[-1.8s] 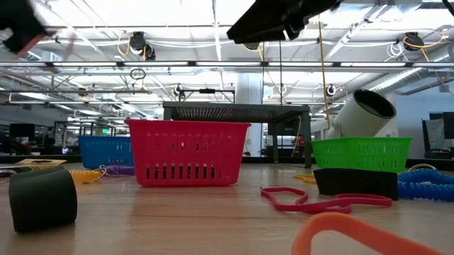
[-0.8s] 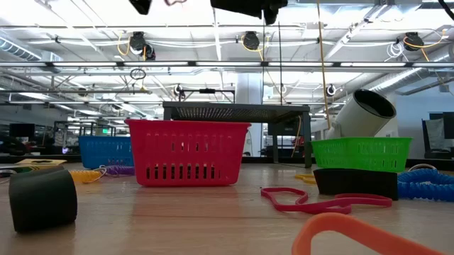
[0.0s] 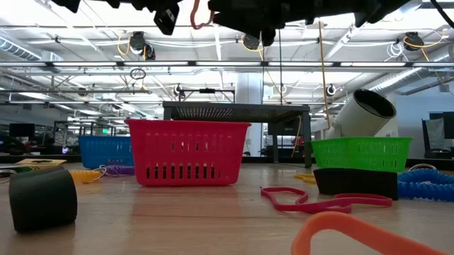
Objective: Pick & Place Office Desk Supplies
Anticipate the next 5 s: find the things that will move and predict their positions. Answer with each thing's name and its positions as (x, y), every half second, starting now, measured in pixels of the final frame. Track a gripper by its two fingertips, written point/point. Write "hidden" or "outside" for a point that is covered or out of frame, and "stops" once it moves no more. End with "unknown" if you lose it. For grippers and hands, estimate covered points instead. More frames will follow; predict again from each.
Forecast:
red rubber band: (203, 10) (204, 10) (204, 10) (203, 11) (218, 19) (244, 30) (296, 64) (329, 95) (352, 119) hidden hidden
robot's left gripper: outside outside outside outside (206, 2)/outside (204, 7)/outside (204, 15)/outside (207, 23)/(201, 1) (207, 23)/(201, 0) (206, 25)/outside (203, 16)/outside
robot's right gripper: (213, 7)/(216, 19) (213, 6)/(216, 18) (215, 13)/(215, 14) (215, 18)/(215, 18) (216, 21)/(216, 21) (240, 28)/(240, 28) (304, 54)/(304, 54) (336, 83)/(336, 83) (349, 107)/(352, 106) (349, 122)/(362, 122) (314, 99)/(320, 103)

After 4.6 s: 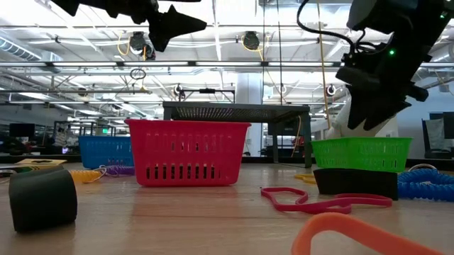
red rubber band: hidden hidden hidden hidden hidden hidden hidden (343, 113) (321, 16) (334, 38) (338, 77)
robot's left gripper: (206, 25)/outside (201, 7)/outside outside outside outside outside outside outside outside (212, 8)/outside (211, 17)/outside
robot's right gripper: (350, 122)/(364, 122) (305, 80)/(308, 87) (360, 68)/(351, 77) (387, 128)/(382, 132) (394, 151)/(389, 151) (392, 175)/(389, 173) (379, 170)/(379, 169) (334, 81)/(334, 81) (318, 8)/(318, 8) (332, 31)/(332, 31) (334, 69)/(334, 69)

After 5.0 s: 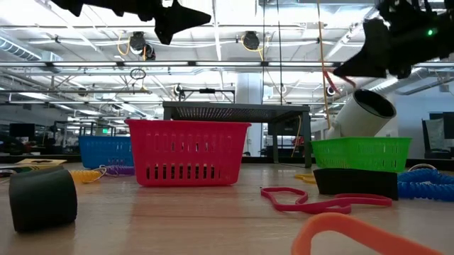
red rubber band: (338, 81) (344, 94) (350, 106) hidden hidden hidden hidden hidden hidden hidden hidden
robot's left gripper: (211, 17)/outside (210, 21)/outside (209, 22)/outside (209, 22)/outside (211, 16)/outside outside outside outside (203, 17)/outside (204, 25)/(193, 2) (204, 27)/(193, 3)
robot's right gripper: (334, 71)/(334, 71) (337, 78)/(337, 78) (347, 96)/(347, 96) (351, 106)/(355, 109) (336, 57)/(331, 67) (341, 34)/(329, 49) outside outside (345, 62)/(335, 77) (367, 94)/(356, 107) (372, 157)/(364, 164)

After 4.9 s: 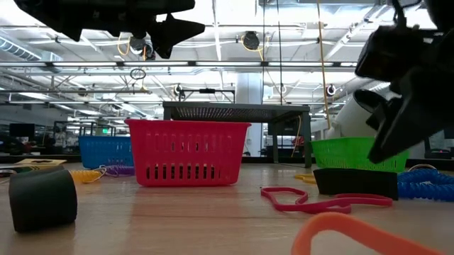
yellow rubber band: (321, 179) (321, 179) (319, 179) (315, 179) (314, 179) (314, 179) (312, 178) (304, 143) (302, 83) (323, 66) (341, 69)
robot's left gripper: (204, 27)/(193, 4) (203, 25)/outside (202, 23)/outside (201, 28)/(189, 1) (200, 31)/(188, 4) (200, 31)/(188, 4) (200, 31)/(188, 4) (201, 32)/(189, 5) (201, 33)/(190, 7) (196, 47)/(187, 21) (192, 42)/(179, 12)
robot's right gripper: (378, 148)/(369, 156) (366, 187)/(359, 190) (346, 182)/(346, 182) (319, 115)/(319, 115) (341, 126)/(334, 132) (356, 164)/(344, 166) (347, 198)/(346, 197) (303, 97)/(303, 97) (304, 26)/(304, 27) (339, 22)/(339, 22) (339, 30)/(339, 30)

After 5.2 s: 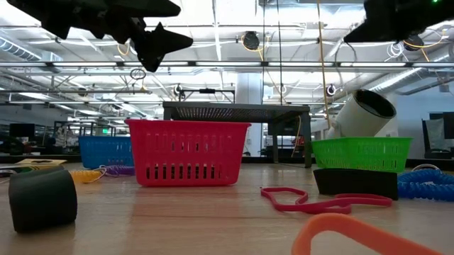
wide black band: (356, 183) (356, 183) (356, 183) (356, 183) (356, 183) (356, 183) (359, 181) (363, 176) (354, 149) (311, 60) (313, 47)
robot's left gripper: (191, 41)/(178, 11) (192, 41)/(178, 11) (192, 40)/(178, 10) (193, 38)/(178, 11) (193, 37)/(178, 11) (193, 36)/(178, 10) (193, 37)/(178, 10) (193, 37)/(178, 10) (193, 37)/(178, 10) (193, 38)/(178, 11) (189, 48)/(175, 20)
robot's right gripper: (345, 38)/(345, 38) (351, 56)/(351, 56) (347, 56)/(353, 57) outside/(368, 14) (409, 80)/(383, 99) (375, 97)/(351, 112) (348, 157)/(337, 163) (360, 176)/(350, 179) (339, 153)/(339, 153) (297, 37)/(297, 37) (309, 43)/(309, 43)

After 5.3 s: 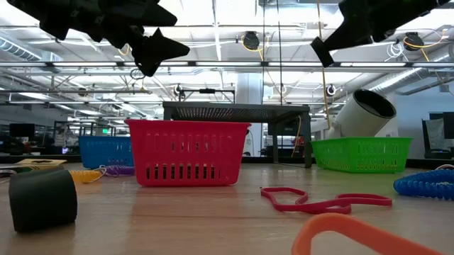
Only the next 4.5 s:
wide black band: (322, 52) (341, 69) (362, 91) (365, 87) (358, 90) (352, 98) (348, 123) hidden hidden hidden
robot's left gripper: (188, 50)/(175, 21) (188, 50)/(175, 21) (189, 48)/(176, 19) (195, 37)/(183, 12) (195, 37)/(183, 10) (195, 37)/(183, 10) (195, 38)/(183, 10) (194, 40)/(182, 13) stops
robot's right gripper: (321, 48)/(321, 48) (339, 64)/(339, 64) (359, 84)/(359, 84) (356, 76)/(356, 76) (349, 80)/(349, 80) (347, 78)/(348, 83) (347, 80)/(352, 87) (349, 67)/(346, 76) (386, 89)/(374, 103) (423, 34)/(399, 59)

